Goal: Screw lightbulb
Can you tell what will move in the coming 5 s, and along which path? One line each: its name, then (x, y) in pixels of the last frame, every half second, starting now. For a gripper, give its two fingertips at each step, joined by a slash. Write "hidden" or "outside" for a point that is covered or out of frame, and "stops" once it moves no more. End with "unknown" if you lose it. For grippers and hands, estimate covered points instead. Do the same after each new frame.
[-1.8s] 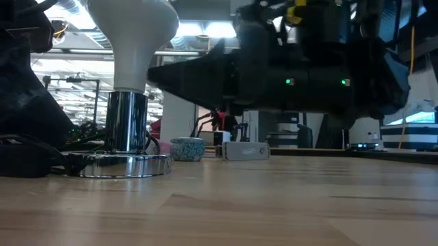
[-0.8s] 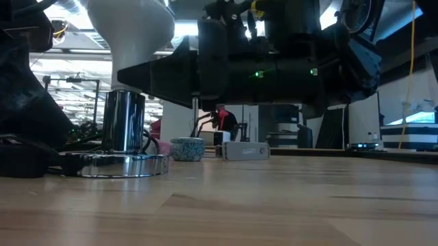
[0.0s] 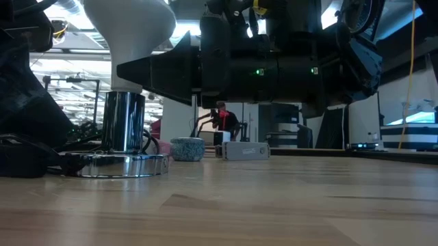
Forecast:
black power cord with switch: (29, 156) (29, 156) (29, 156) (29, 156) (29, 156) (34, 156) (49, 154) (52, 154) (46, 154) (41, 154) (37, 155)
robot's left gripper: (65, 141)/(71, 128) (70, 142)/(80, 128) (72, 155)/(83, 144) (72, 155)/(83, 145) (72, 155)/(83, 145) (65, 160)/(78, 151) (83, 156)/(99, 151) (75, 153)/(88, 147) (70, 154)/(82, 147) stops
robot's right gripper: (117, 71)/(130, 81) (119, 74)/(133, 83) (108, 65)/(122, 75) (110, 69)/(123, 77) (111, 71)/(122, 78) (111, 72)/(123, 79) (112, 73)/(123, 80) (112, 83)/(124, 89) stops

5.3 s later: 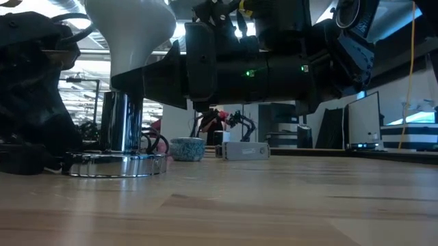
black power cord with switch: (33, 155) (33, 155) (33, 155) (33, 155) (33, 155) (33, 155) (33, 155) (33, 155) (39, 153) (46, 151) (49, 150)
robot's left gripper: (67, 157)/(79, 147) (73, 151)/(86, 143) (60, 115)/(69, 108) (67, 76)/(63, 56) (77, 101)/(76, 75) (78, 114)/(82, 85) (80, 122)/(84, 94) (86, 144)/(90, 120) (78, 167)/(79, 153) (94, 162)/(97, 153) (97, 152)/(100, 146)

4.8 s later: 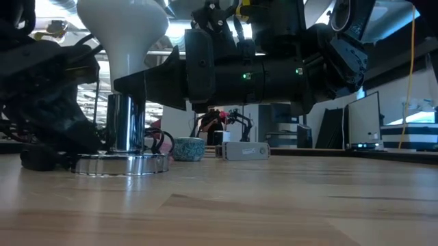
black power cord with switch: (49, 150) (49, 150) (49, 150) (49, 150) (47, 150) (43, 150) (50, 150) (48, 150) (43, 150) (38, 151) (37, 151)
robot's left gripper: (98, 157)/(101, 149) (99, 138)/(101, 127) (96, 119)/(94, 102) (80, 127)/(77, 107) (81, 154)/(80, 136) (88, 157)/(86, 150) (111, 147)/(112, 144) (94, 155)/(92, 150) (76, 159)/(71, 149) (90, 149)/(89, 136) (97, 146)/(101, 138)

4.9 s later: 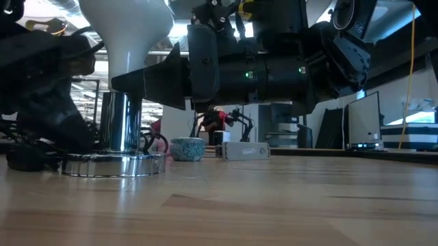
robot's left gripper: (91, 150)/(94, 142) (100, 148)/(105, 144) (102, 149)/(107, 144) (91, 159)/(96, 153) (71, 164)/(74, 152) (78, 154)/(79, 138) (89, 139)/(94, 126) (97, 132)/(104, 126) (113, 130)/(120, 125) (108, 145)/(115, 140) (96, 151)/(101, 146)

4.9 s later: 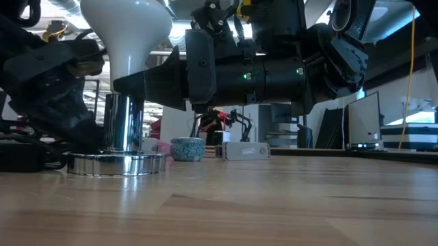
black power cord with switch: (31, 150) (22, 151) (15, 152) (20, 151) (25, 151) (22, 150) (12, 152) (11, 151) (17, 149) (22, 149) (26, 151)
robot's left gripper: (99, 149)/(104, 144) (86, 156)/(90, 151) (67, 157)/(67, 145) (87, 146)/(94, 136) (116, 139)/(125, 131) (107, 158)/(115, 153) (84, 164)/(92, 155) (63, 163)/(67, 148) (77, 150)/(82, 136) (84, 113)/(89, 100) (72, 93)/(74, 71)

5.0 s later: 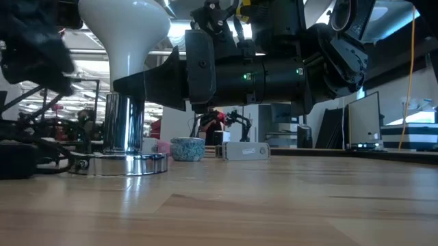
black power cord with switch: (26, 151) (27, 151) (27, 151) (27, 151) (26, 152) (20, 156) (20, 163) (45, 169) stops
robot's left gripper: (72, 93)/(74, 71) (82, 87)/(85, 67) (109, 118)/(115, 108) (114, 150)/(118, 143) (112, 154)/(117, 148) (93, 163)/(97, 153) (72, 166)/(75, 151) (83, 154)/(87, 139) (102, 137)/(110, 126) (115, 141)/(124, 132) (107, 148)/(116, 141)

